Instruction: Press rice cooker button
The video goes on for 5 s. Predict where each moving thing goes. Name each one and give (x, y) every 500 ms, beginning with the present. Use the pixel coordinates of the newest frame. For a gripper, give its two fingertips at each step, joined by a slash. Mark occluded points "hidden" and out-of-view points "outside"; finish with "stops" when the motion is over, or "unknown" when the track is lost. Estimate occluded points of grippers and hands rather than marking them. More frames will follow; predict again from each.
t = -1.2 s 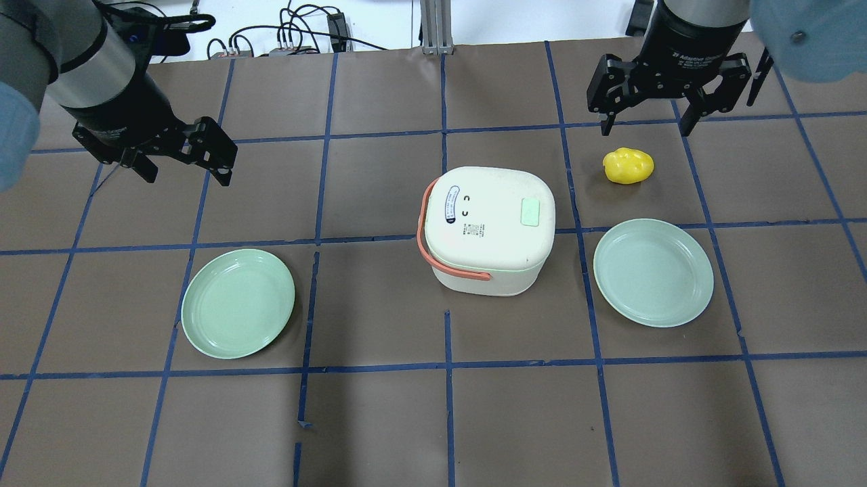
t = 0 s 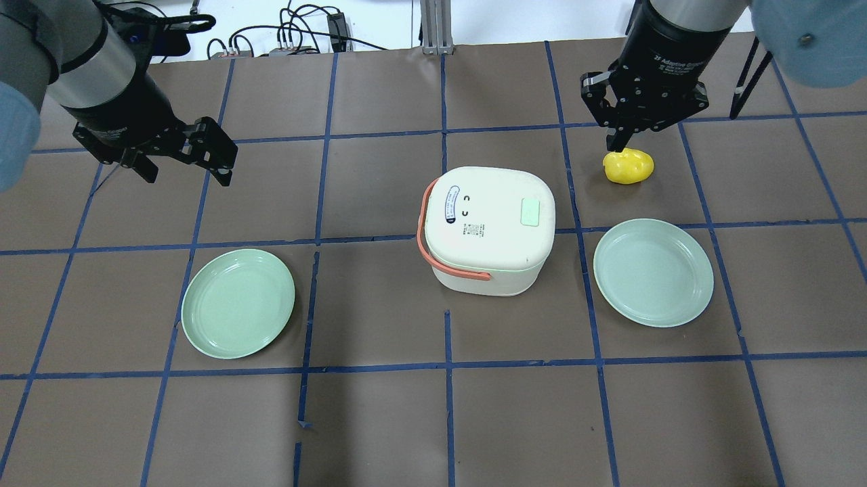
white rice cooker lid: (490, 218) (490, 218) (490, 218) (490, 218) (490, 218) (490, 218) (490, 218) (491, 218) (492, 217) (493, 213) (479, 195)
robot's right gripper: (604, 143)/(625, 145) (561, 167)/(565, 167) (538, 189)/(541, 189) (533, 208)/(535, 209) (526, 208)/(529, 208) (526, 205)/(529, 205) (529, 203)/(532, 204) (530, 211)/(532, 212) (529, 212)/(532, 213) (529, 198)/(533, 198) (550, 163)/(556, 164)

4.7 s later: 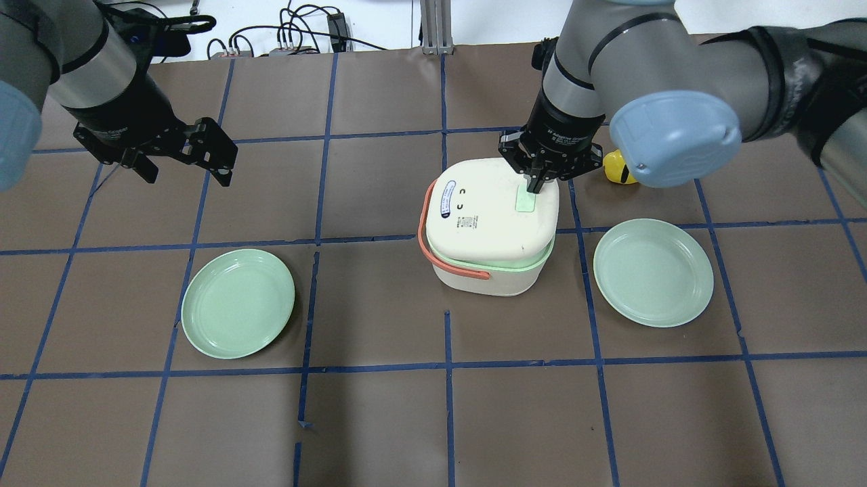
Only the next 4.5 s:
white rice cooker lid: (493, 211) (473, 188) (447, 177) (435, 173) stops
robot's right gripper: (530, 188)/(535, 189) (569, 154)/(577, 155) (594, 147)/(629, 149) (588, 134)/(658, 133) (591, 133)/(663, 132) (604, 126)/(678, 125) (613, 122)/(688, 123) (618, 123)/(692, 123) stops

